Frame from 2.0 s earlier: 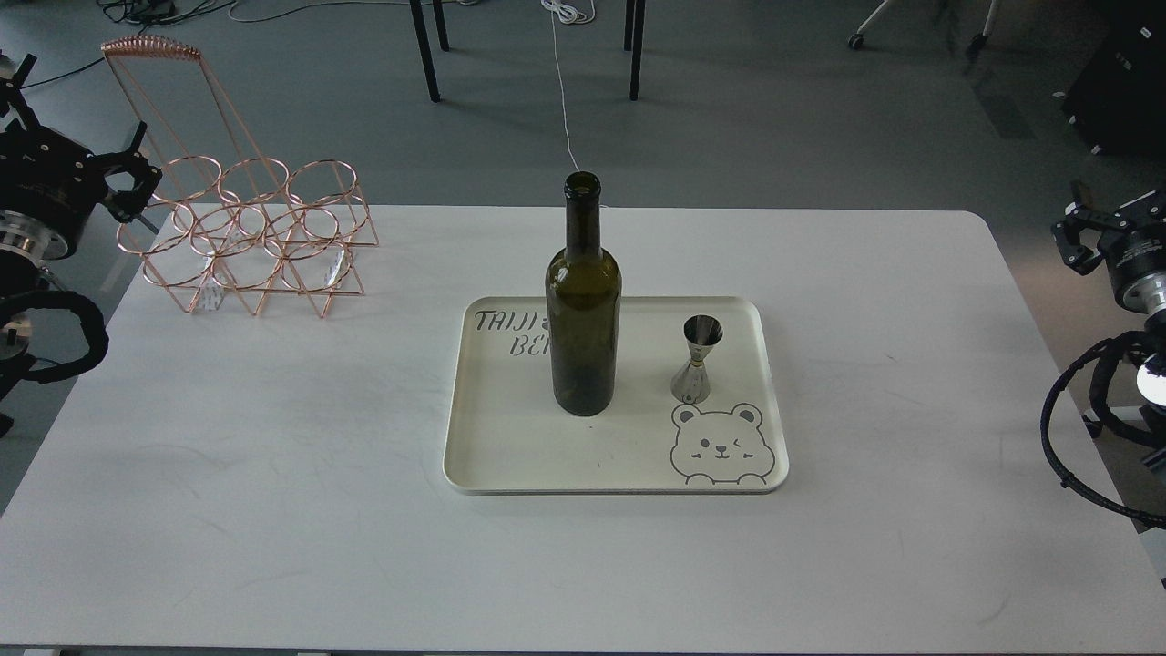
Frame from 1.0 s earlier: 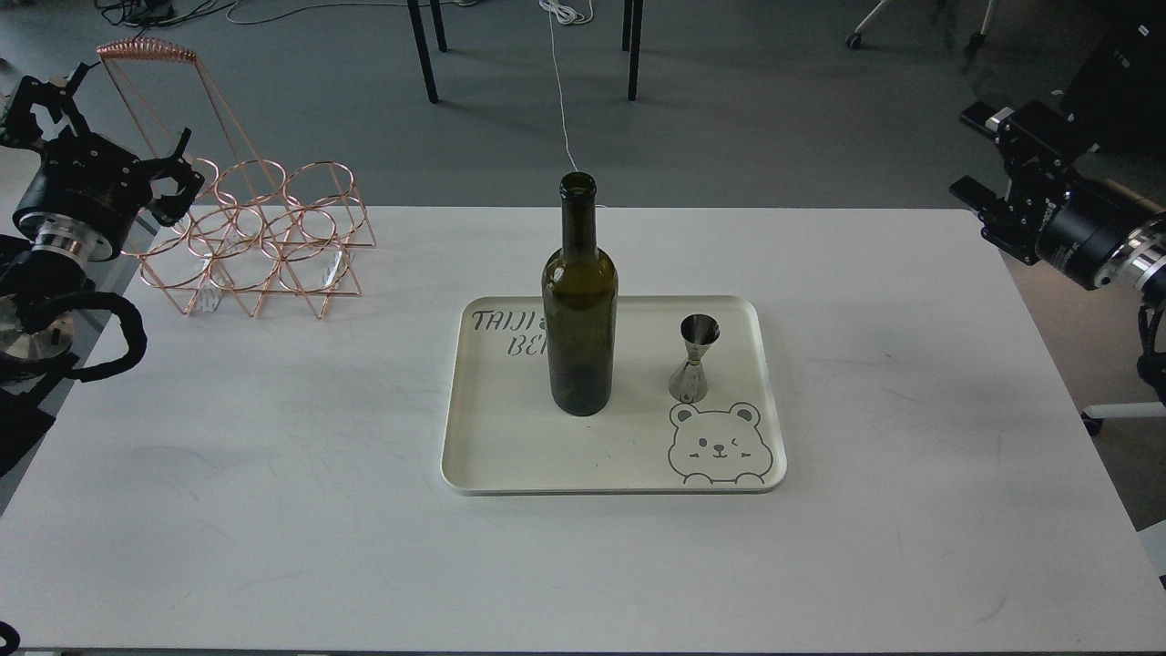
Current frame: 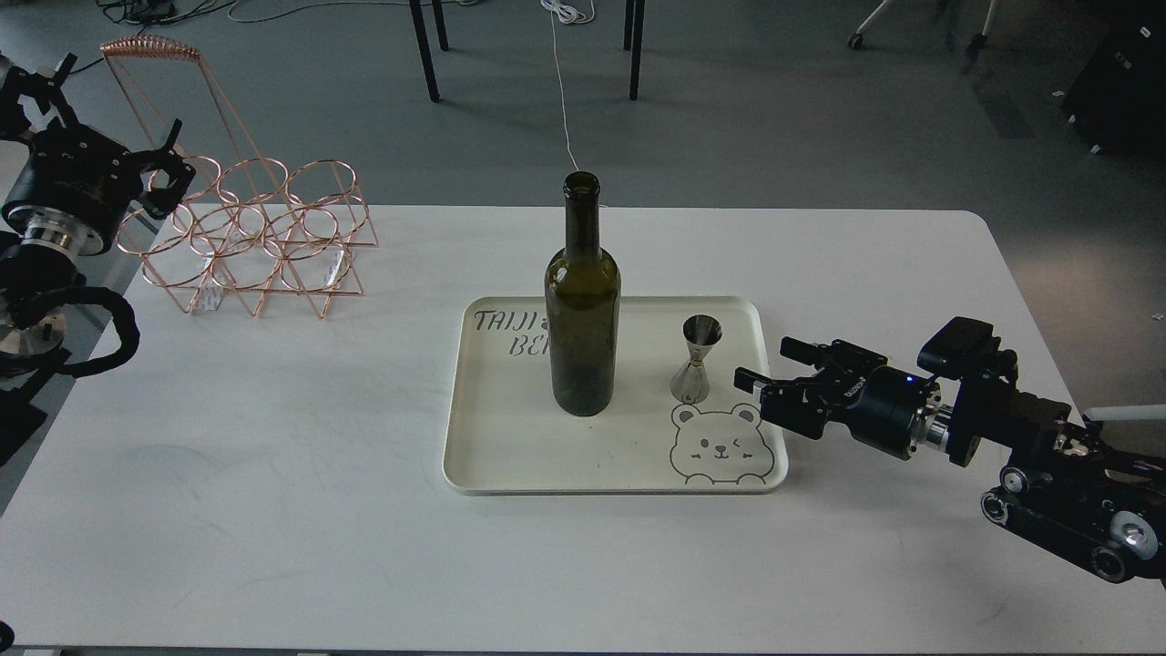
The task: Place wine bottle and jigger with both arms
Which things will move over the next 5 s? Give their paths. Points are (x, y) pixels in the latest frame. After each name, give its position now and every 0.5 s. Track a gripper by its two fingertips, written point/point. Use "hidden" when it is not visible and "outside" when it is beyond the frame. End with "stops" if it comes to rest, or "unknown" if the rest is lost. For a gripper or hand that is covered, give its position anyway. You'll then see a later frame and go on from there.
steel jigger: (696, 359) (696, 359) (694, 359) (714, 328) (901, 263) (988, 349) (961, 360) (953, 366) stops
robot's left gripper: (62, 66)/(163, 121) (52, 68)/(154, 123) (37, 80)/(139, 134) (37, 77)/(139, 130) (40, 69)/(143, 123) (44, 62)/(147, 118) (27, 56)/(131, 113) (21, 51)/(128, 109) outside/(107, 60) outside/(293, 58) (545, 202)/(492, 151)
robot's right gripper: (745, 371)/(785, 347) (682, 372)/(712, 347) (679, 361)/(688, 354) (682, 325)/(684, 323) (913, 253)/(916, 252) (980, 343)/(987, 342) (943, 354)/(964, 352) (935, 372)/(992, 365) (1075, 317)/(1140, 331) (1159, 109)/outside outside/(1132, 93)

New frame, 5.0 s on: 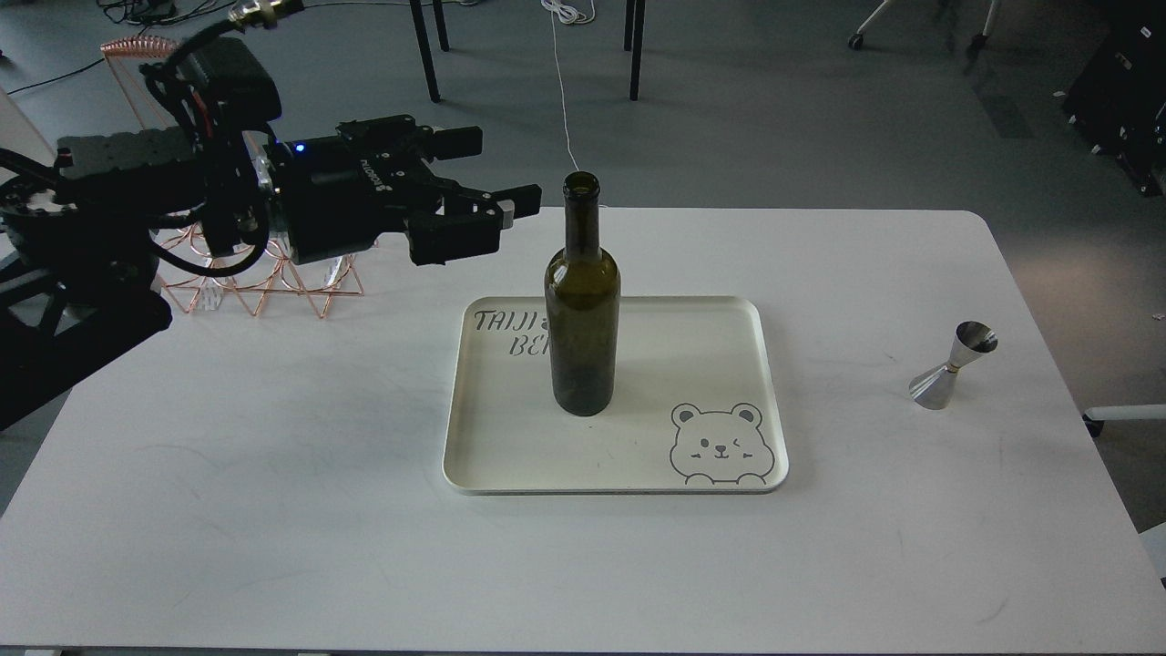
dark green wine bottle: (583, 308) (583, 308) (576, 294) (508, 194) (362, 157) (247, 126) (264, 143) (283, 193) (280, 202) stops
robot's left gripper: (550, 206)/(497, 153) (609, 257)/(560, 207) (605, 226)/(589, 212) (509, 85)/(495, 77) outside (219, 0)/outside (238, 25)/(221, 21) (284, 89)/(239, 76) outside/(147, 2) outside outside/(43, 87)
robot's right gripper: outside/(1132, 93) outside/(1135, 71) outside/(1137, 69) outside/(1141, 70) outside/(1140, 69) outside/(1145, 67) outside/(1153, 65) outside/(1152, 68) outside/(1159, 63) outside outside

